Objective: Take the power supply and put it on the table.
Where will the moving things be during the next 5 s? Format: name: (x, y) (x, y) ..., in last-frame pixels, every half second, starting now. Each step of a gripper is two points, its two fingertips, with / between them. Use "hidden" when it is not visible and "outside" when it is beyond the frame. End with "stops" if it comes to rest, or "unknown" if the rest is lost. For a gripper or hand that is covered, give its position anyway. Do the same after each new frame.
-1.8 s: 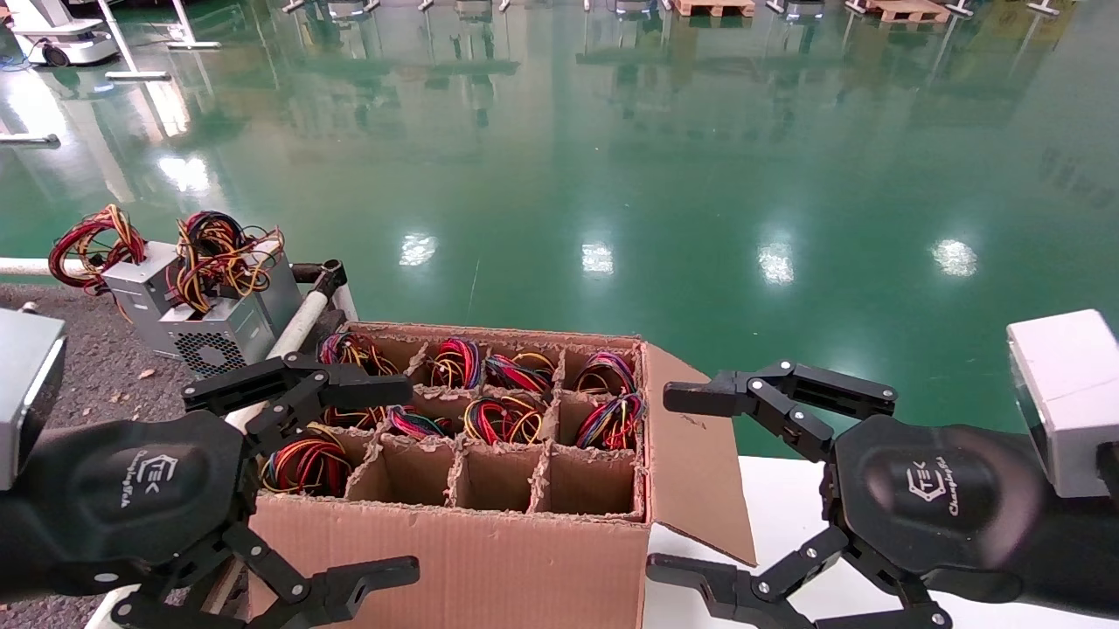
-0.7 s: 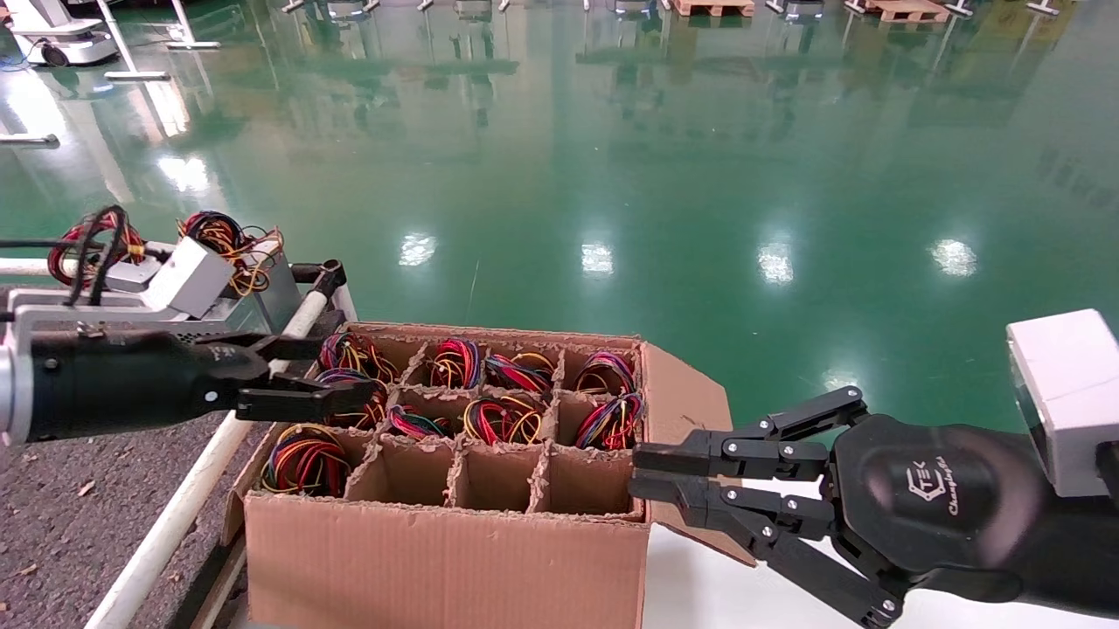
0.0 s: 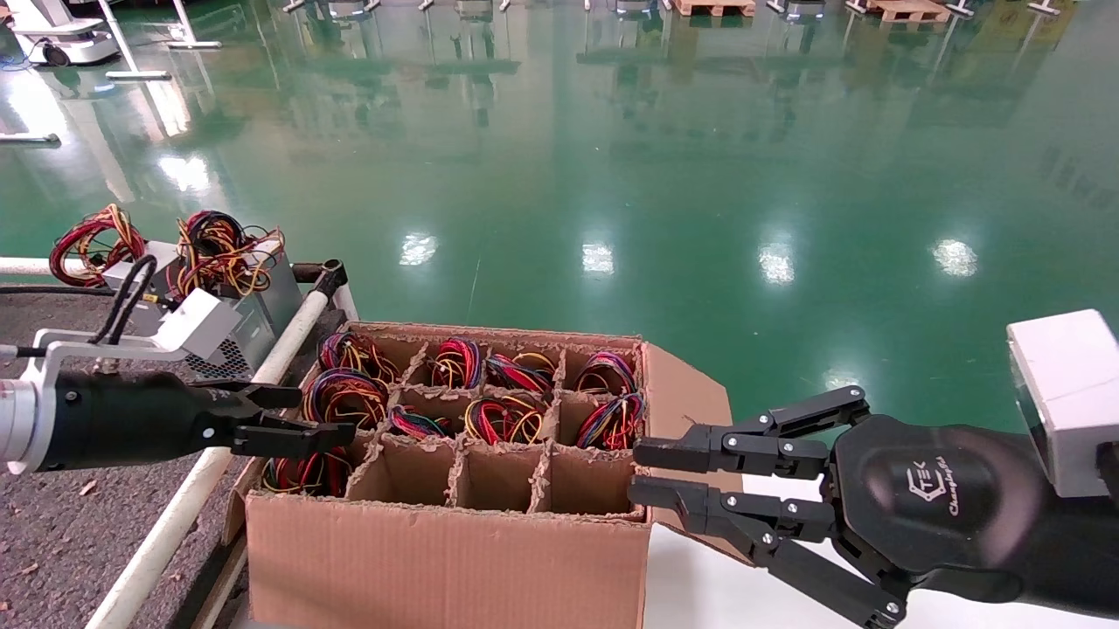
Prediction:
grey power supply with coloured cables: (325, 521) (325, 521) (325, 521) (325, 521) (324, 507) (307, 304) (276, 116) (138, 67) (61, 105) (53, 193) (27, 250)
left gripper: (302, 397)/(353, 433) (306, 426)/(351, 465) (301, 444)/(343, 470) (310, 453)/(325, 461) (304, 409)/(316, 416) (261, 151)/(271, 157) outside outside outside outside outside
right gripper: (633, 451)/(629, 489) (645, 418)/(631, 529) (664, 397)/(647, 566) (671, 391)/(654, 575) stops

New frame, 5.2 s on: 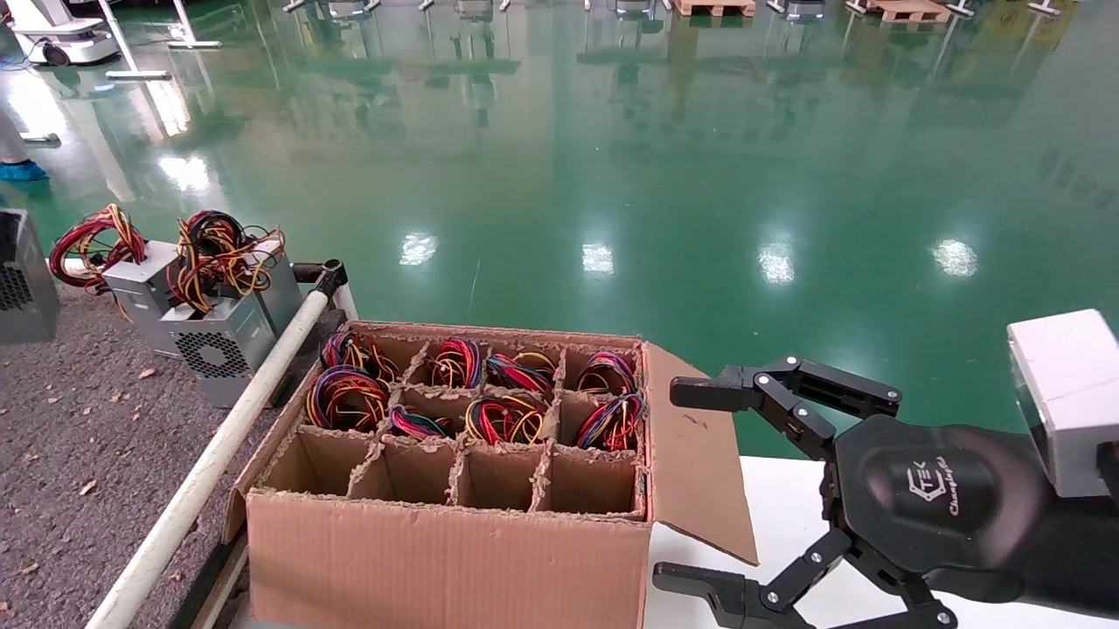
grey power supply with coloured cables: (3, 259) (54, 308) (60, 315) (72, 304) (126, 311) (154, 330) (149, 321) (150, 299) (155, 301) (159, 307) (161, 312)
left gripper: outside outside outside (21, 175)/(30, 182) (70, 176)/(79, 183) (124, 203)/(133, 210) (121, 188)/(130, 195) (118, 166)/(127, 173) (132, 172)/(142, 178) (139, 181)/(160, 186) (137, 185)/(175, 190)

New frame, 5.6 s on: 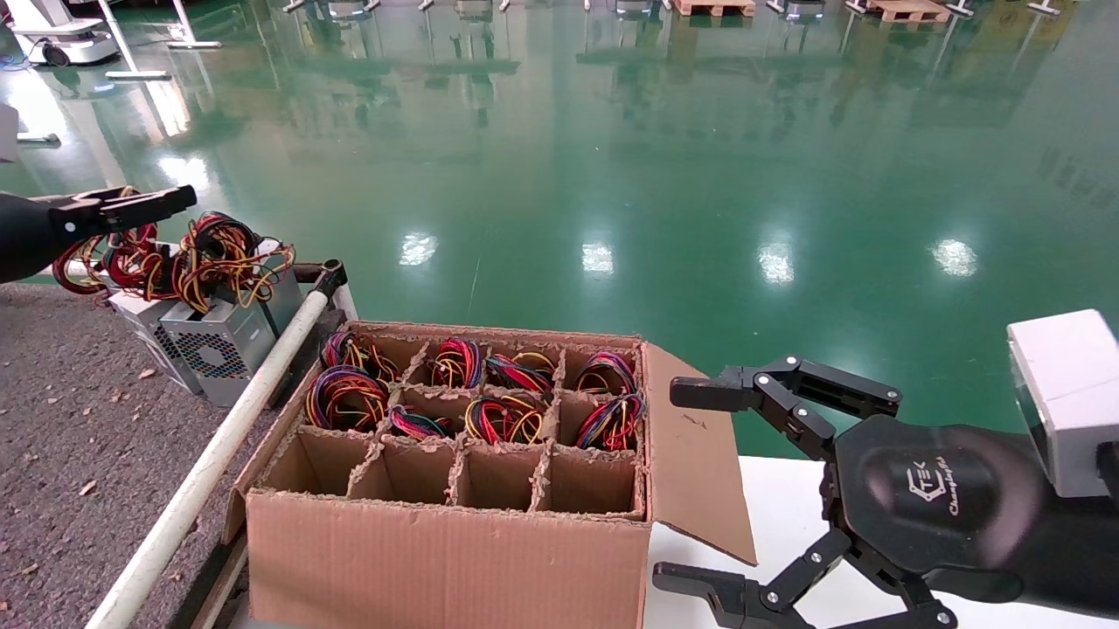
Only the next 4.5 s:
left gripper: (135, 190)/(194, 196) (125, 165)/(197, 172) (118, 117)/(198, 122) (116, 33)/(194, 35) (167, 0)/(234, 0) (237, 50)/(294, 75) (317, 176)/(358, 261) (369, 277)/(395, 408) (393, 344)/(409, 504) (413, 397)/(420, 580)

